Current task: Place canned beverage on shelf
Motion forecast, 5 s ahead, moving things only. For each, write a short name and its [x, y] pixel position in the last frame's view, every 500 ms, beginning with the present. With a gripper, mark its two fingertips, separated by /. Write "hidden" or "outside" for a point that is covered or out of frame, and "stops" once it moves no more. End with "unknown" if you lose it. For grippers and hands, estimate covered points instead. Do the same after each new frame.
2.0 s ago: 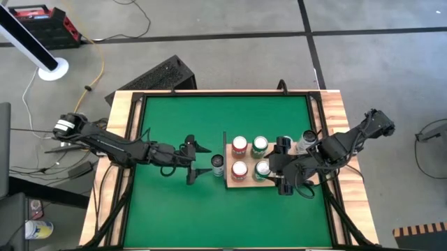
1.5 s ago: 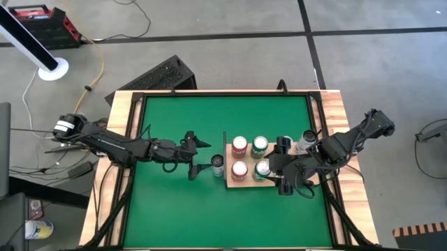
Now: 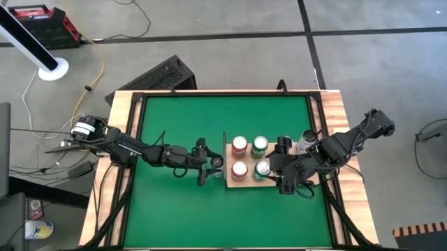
silver can with black top: [217, 165] [213, 193] [208, 222] [233, 220] [252, 219] stops
robot's left gripper: [222, 157]/[222, 169] [208, 176]/[206, 189] [213, 213]/[209, 228] [254, 228]/[248, 242] [260, 216]/[254, 229] [261, 213]/[254, 230] [257, 206]/[250, 224] [232, 193]/[227, 212] [217, 188]/[213, 208] stops
robot's right gripper: [266, 176]/[266, 157] [265, 178]/[265, 159] [264, 183]/[263, 164] [276, 201]/[274, 181] [286, 215]/[281, 194] [282, 212]/[277, 191] [269, 236]/[259, 216] [252, 233]/[244, 214] [252, 231]/[245, 212] stops

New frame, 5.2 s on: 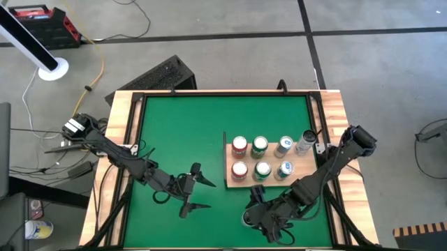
silver can with black top: [250, 218] [250, 218] [250, 218] [250, 218] [254, 216] [273, 208] [305, 187] [310, 171] [309, 166] stops
robot's right gripper: [252, 229]/[246, 210] [253, 228]/[247, 209] [253, 227]/[247, 208] [253, 227]/[248, 208] [252, 227]/[247, 212] [273, 216]/[269, 201] [308, 191]/[306, 176] [312, 174]/[311, 160] [312, 168]/[311, 154] stops

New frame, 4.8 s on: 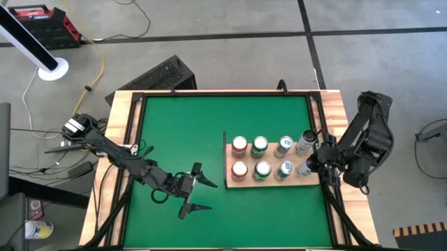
robot's left gripper: [218, 188]/[212, 208] [218, 189]/[212, 209] [218, 189]/[212, 209] [218, 189]/[212, 209] [218, 189]/[212, 209] [218, 189]/[212, 209] [217, 187]/[212, 207] [200, 148]/[198, 168] [174, 129]/[174, 146] stops
robot's right gripper: [311, 169]/[311, 155] [311, 171]/[311, 157] [312, 171]/[311, 157] [312, 171]/[311, 157] [312, 171]/[311, 156] [312, 172]/[311, 153] [313, 165]/[311, 145] [311, 147]/[309, 130] [306, 132]/[306, 132] [304, 139]/[304, 138] [301, 147]/[301, 147]

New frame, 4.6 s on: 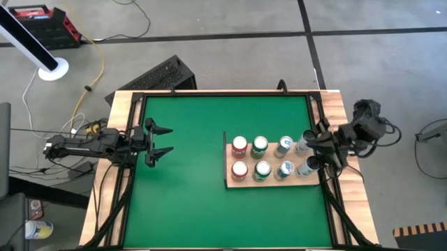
robot's right gripper: [307, 143]/[306, 143] [299, 145]/[299, 145] [305, 118]/[305, 118] [347, 104]/[347, 104] [343, 118]/[343, 118] [384, 118]/[384, 118] [379, 126]/[379, 125] stops

